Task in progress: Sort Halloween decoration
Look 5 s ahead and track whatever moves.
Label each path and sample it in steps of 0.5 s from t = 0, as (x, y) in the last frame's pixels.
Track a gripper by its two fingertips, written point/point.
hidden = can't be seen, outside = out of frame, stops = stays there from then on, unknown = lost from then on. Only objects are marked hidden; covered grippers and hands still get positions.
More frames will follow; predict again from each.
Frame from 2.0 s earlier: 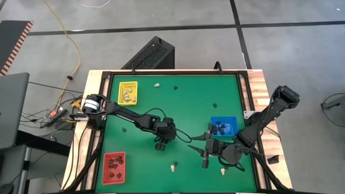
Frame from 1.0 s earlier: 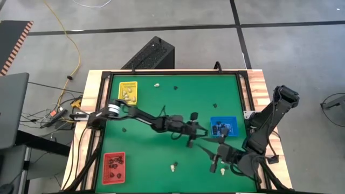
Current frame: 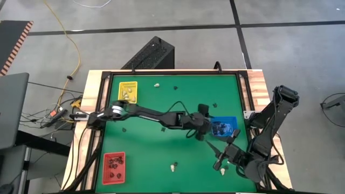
small dark pumpkin: (226, 168) hidden hidden hidden hidden hidden hidden hidden hidden (132, 161) (121, 159)
robot's left gripper: (215, 118)/(213, 126) (156, 108)/(156, 116) (146, 138)/(145, 147) (142, 140)/(140, 149) (142, 141)/(140, 150) (142, 141)/(140, 150) (142, 141)/(140, 150) (142, 141)/(140, 150) (142, 144)/(139, 152) (140, 133)/(139, 141) (133, 141)/(130, 150)
robot's right gripper: (207, 140)/(210, 133) (200, 153)/(202, 146) (199, 164)/(201, 159) (217, 165)/(221, 165) (228, 171)/(233, 167) (228, 172)/(230, 166) (227, 171)/(229, 165) (226, 167)/(227, 164) (177, 162)/(177, 159) (128, 165)/(128, 162) (122, 158)/(121, 154)

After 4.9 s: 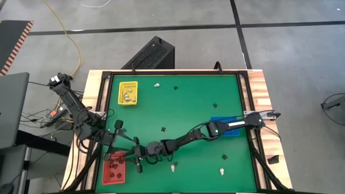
white skull: (172, 168) (172, 168) (172, 168) hidden hidden hidden (129, 192) (122, 192) (122, 192) (122, 192) hidden
small dark pumpkin: (176, 164) (176, 164) (176, 164) hidden hidden hidden (135, 170) stops
robot's left gripper: (133, 141)/(130, 150) (133, 141)/(131, 149) (133, 141)/(131, 149) (133, 141)/(131, 149) (133, 141)/(131, 150) (133, 141)/(131, 149) (133, 141)/(131, 150) (134, 141)/(131, 150) (128, 154)/(123, 162) (125, 189)/outside outside
robot's right gripper: (122, 160)/(122, 156) (120, 162)/(120, 153) (165, 170)/(166, 160) (175, 172)/(175, 162) (176, 171)/(175, 161) (176, 166)/(176, 162) (172, 160)/(172, 159) (167, 164)/(167, 163) (153, 170)/(153, 169) (157, 163)/(156, 162) (155, 165)/(155, 163)

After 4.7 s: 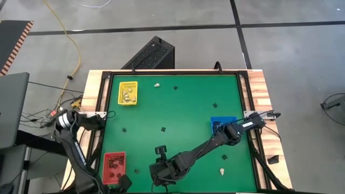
robot's left gripper: outside outside (126, 191)/outside (126, 193)/outside (129, 191)/(127, 193) (138, 181)/(136, 183) (148, 156)/(147, 158) (134, 103)/(135, 105) (126, 95)/(127, 97) (129, 93)/(131, 97) (138, 114)/(139, 120)
robot's right gripper: (156, 164)/(156, 163) (154, 165)/(154, 164) (153, 161)/(152, 160) (153, 161)/(153, 160) (157, 163)/(157, 162) (168, 166)/(168, 165) (179, 160)/(179, 158) (182, 131)/(182, 131) (177, 119)/(177, 119) (177, 124)/(177, 124) (171, 127)/(171, 126)

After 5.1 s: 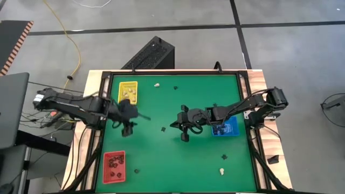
robot's left gripper: (138, 117)/(138, 124) (131, 133)/(131, 140) (125, 127)/(124, 133) (125, 127)/(125, 133) (126, 127)/(125, 133) (126, 128)/(125, 133) (125, 130)/(125, 132) (123, 152)/(123, 155) (117, 159)/(117, 164) (139, 167)/(136, 174) (140, 169)/(137, 175)
robot's right gripper: (170, 126)/(171, 126) (170, 129)/(170, 128) (171, 130)/(171, 129) (171, 130)/(171, 129) (171, 131)/(171, 130) (171, 131)/(171, 130) (171, 132)/(171, 131) (171, 133)/(171, 132) (171, 133)/(171, 132) (171, 135)/(171, 134) (172, 137)/(172, 137)

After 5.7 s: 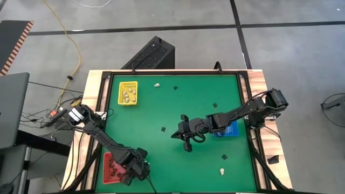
black toy spider: (163, 129) (163, 129) (163, 129) (163, 129) (163, 129) (163, 129) (163, 129) (163, 129) (163, 129) (167, 131) (185, 137)
robot's left gripper: (138, 169)/(135, 174) (137, 165)/(135, 170) (139, 162)/(137, 165) (121, 160)/(120, 164) (117, 156)/(117, 161) (145, 143)/(144, 150) (161, 119)/(164, 124) (165, 124)/(168, 128) (161, 127)/(164, 131) (162, 126)/(163, 127) (175, 128)/(175, 129)
robot's right gripper: (172, 137)/(172, 137) (172, 137)/(172, 137) (172, 137)/(172, 137) (172, 138)/(172, 138) (172, 138)/(172, 137) (182, 136)/(182, 136) (184, 138)/(184, 137) (185, 136)/(185, 136) (185, 136)/(185, 136) (193, 136)/(193, 135) (198, 132)/(198, 131)

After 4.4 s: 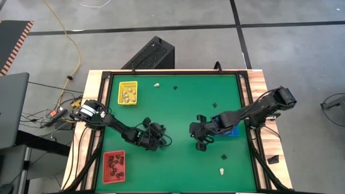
black toy spider: (163, 129) (181, 135) (199, 142) (208, 142) stops
robot's left gripper: (162, 126)/(163, 127) (170, 127)/(170, 127) (198, 128)/(198, 128) (195, 139)/(195, 140) (168, 117)/(168, 118) (157, 123)/(157, 124) stops
robot's right gripper: (191, 137)/(191, 136) (198, 134)/(198, 133) (199, 124)/(200, 123) (206, 140)/(206, 139) (215, 153)/(216, 152) (222, 156)/(226, 154) (223, 157)/(229, 155) (222, 159)/(228, 157) (222, 158)/(226, 157) (220, 155)/(221, 155) (215, 159)/(220, 155)

